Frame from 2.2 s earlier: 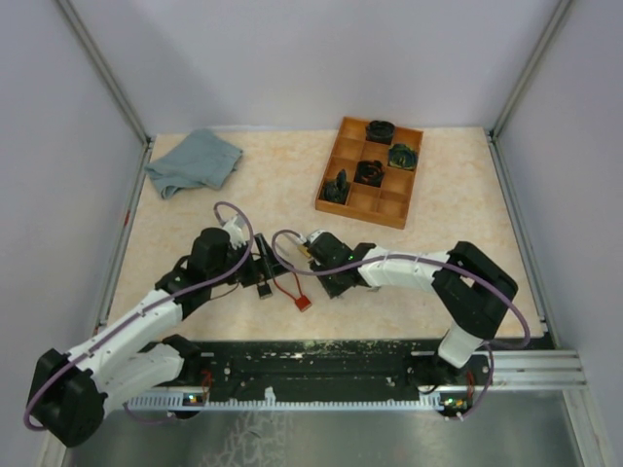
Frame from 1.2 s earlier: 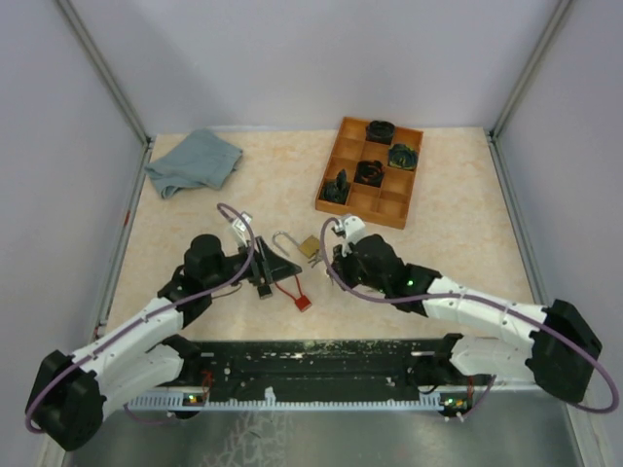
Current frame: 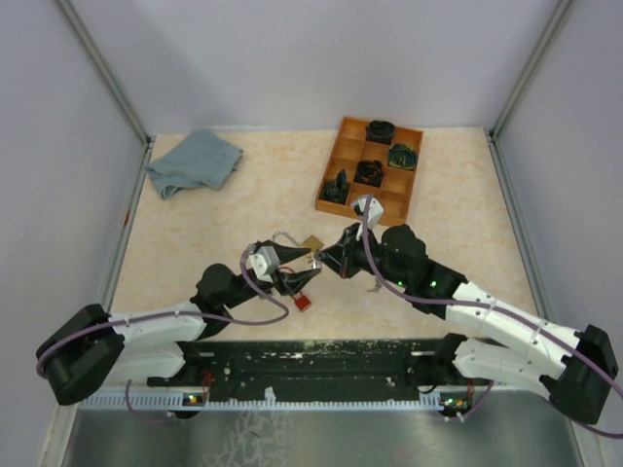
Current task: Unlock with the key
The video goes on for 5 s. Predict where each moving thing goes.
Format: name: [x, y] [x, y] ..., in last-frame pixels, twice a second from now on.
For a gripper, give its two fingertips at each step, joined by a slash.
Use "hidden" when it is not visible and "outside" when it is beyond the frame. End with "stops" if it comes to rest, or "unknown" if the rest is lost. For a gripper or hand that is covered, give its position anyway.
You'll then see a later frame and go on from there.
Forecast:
robot's left gripper: [312, 250]/[321, 268] [316, 253]/[321, 262] [319, 256]/[319, 256] [313, 252]/[313, 252] [316, 256]/[316, 256] stops
robot's right gripper: [316, 254]/[317, 253] [317, 252]/[318, 252] [317, 252]/[318, 252] [320, 260]/[326, 257] [323, 257]/[334, 252] [320, 265]/[327, 261] [318, 267]/[324, 264] [316, 261]/[321, 256] [319, 270]/[322, 266] [320, 269]/[321, 267] [327, 274]/[330, 270]

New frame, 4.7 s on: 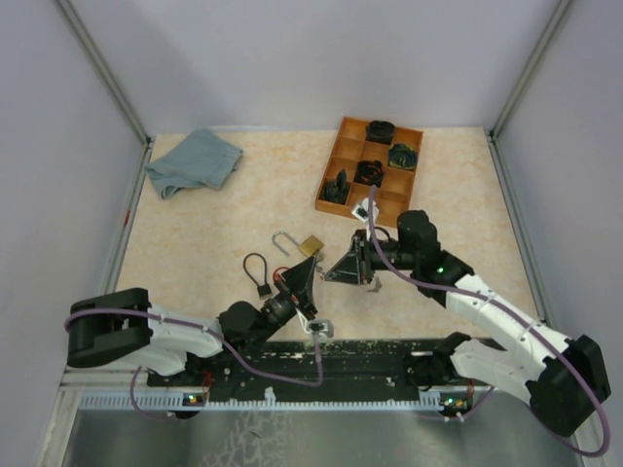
small silver keys on a ring: [320, 268] [320, 268] [320, 268] [320, 269] [319, 270] [321, 270] [331, 265] [343, 262] [350, 270] stops
robot's left gripper: [316, 258]/[316, 258] [316, 258]/[316, 258] [316, 259]/[316, 259] [316, 259]/[316, 259] [316, 259]/[316, 259] [312, 255]/[315, 260] [292, 242]/[319, 263] [282, 291]/[311, 296] [283, 304]/[310, 298] [292, 305]/[313, 299] [293, 304]/[308, 299]
robot's right gripper: [325, 276]/[326, 274] [323, 264]/[326, 261] [317, 264]/[320, 262] [317, 268]/[320, 266] [314, 272]/[316, 271] [317, 270]/[317, 269] [330, 263]/[331, 263] [344, 261]/[345, 261] [349, 269]/[350, 269] stops

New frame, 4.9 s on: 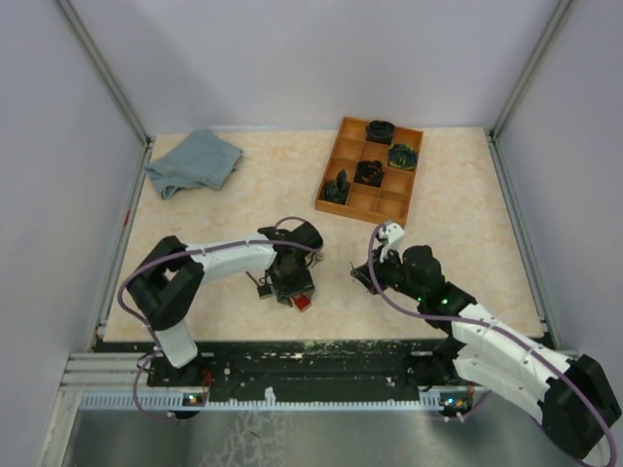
red cable padlock: [296, 293] [297, 294] [298, 263] [304, 242] [308, 244] [310, 245] [312, 245] [314, 242] [314, 246] stops
small silver keys on a ring: [352, 271] [349, 273] [329, 284] [323, 279] [321, 276] [320, 276] [321, 277] [324, 277] stops
robot's left gripper: [292, 304]/[308, 298] [295, 304]/[307, 299] [299, 273]/[309, 267] [305, 255]/[315, 249] [308, 256]/[318, 251] [310, 258]/[320, 253] [313, 261]/[324, 258] [315, 259]/[326, 256] [314, 262]/[326, 260] stops
robot's right gripper: [352, 271]/[353, 271] [349, 273]/[350, 272] [328, 284]/[328, 283] [322, 278]/[322, 277] [320, 274]/[321, 273] [319, 273]/[319, 272] [321, 276]/[322, 276] stops

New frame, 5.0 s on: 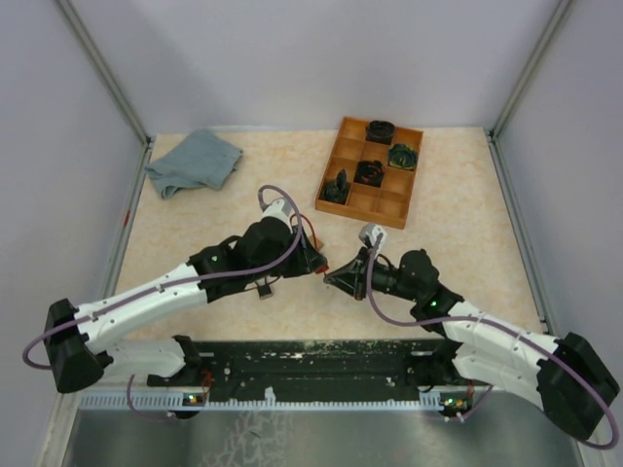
red cable padlock: [313, 248] [313, 250] [311, 249] [305, 245] [301, 248] [296, 245] stops
small silver keys on a ring: [326, 280] [325, 282] [325, 279] [322, 274] [319, 274] [318, 267] [317, 274] stops
robot's left gripper: [315, 263]/[325, 262] [315, 267]/[326, 265] [312, 264]/[322, 262] [308, 260]/[318, 258] [306, 263]/[315, 259] [305, 259]/[312, 253] [303, 262]/[310, 256] stops
robot's right gripper: [325, 275]/[325, 275] [323, 278]/[324, 277] [322, 274]/[323, 273] [319, 268]/[320, 267] [315, 269]/[316, 268] [313, 261]/[313, 260] [314, 249]/[320, 238] [314, 265]/[320, 257] [313, 270]/[317, 264] [312, 272]/[315, 268] [314, 273]/[315, 272]

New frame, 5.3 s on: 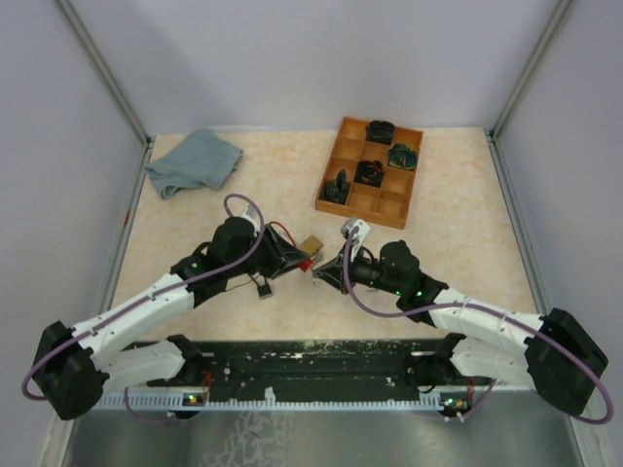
red cable padlock: [295, 249] [295, 251] [298, 252] [295, 247] [293, 244] [293, 245] [294, 245] [298, 247] [300, 244] [301, 240] [302, 236]
robot's left gripper: [301, 263]/[308, 256] [301, 266]/[309, 261] [305, 267]/[313, 262] [303, 264]/[311, 259] [294, 253]/[301, 247] [298, 257]/[306, 251] [300, 257]/[308, 252] [304, 262]/[312, 257] [312, 265]/[320, 261] [316, 266]/[325, 264] [312, 255]/[318, 255]
robot's right gripper: [313, 272]/[314, 271] [313, 273]/[313, 273] [314, 271]/[315, 271] [312, 266]/[312, 265] [313, 263]/[317, 253] [312, 269]/[316, 260] [311, 266]/[312, 264] [312, 272]/[313, 271] [318, 273]/[318, 272] [322, 272]/[322, 271] [313, 266]/[313, 265]

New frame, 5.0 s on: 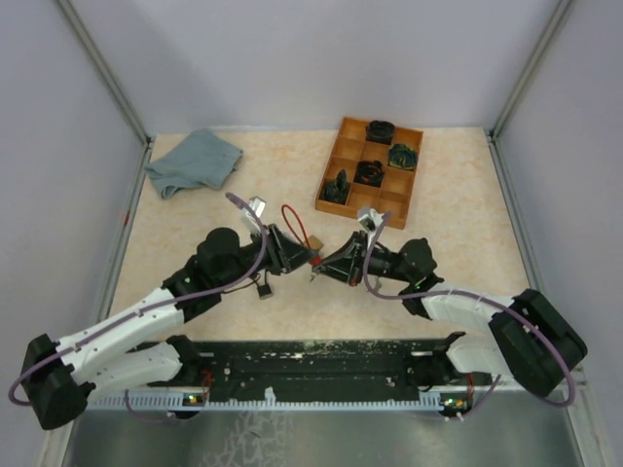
red cable padlock: [302, 235] [299, 237] [301, 222] [300, 218] [299, 221] [298, 223] [297, 224] [296, 226] [295, 228] stops
small silver keys on a ring: [314, 272] [312, 276] [312, 260] [314, 255] [314, 257] [314, 258] [314, 259] [314, 260] [313, 262] stops
robot's left gripper: [312, 254]/[318, 254] [313, 252]/[315, 258] [309, 264]/[315, 272] [292, 239]/[308, 240] [292, 238]/[303, 235] [292, 232]/[298, 229] [298, 229]/[298, 229] [295, 228]/[295, 228] [292, 236]/[298, 236] [265, 245]/[277, 244] [281, 243]/[288, 245]
robot's right gripper: [312, 265]/[312, 264] [312, 267]/[312, 266] [311, 248]/[311, 247] [308, 247]/[309, 246] [310, 247]/[311, 246] [311, 250]/[311, 249] [312, 254]/[313, 253] [312, 252]/[312, 251] [312, 258]/[313, 257] [313, 254]/[314, 252] [310, 259]/[310, 257]

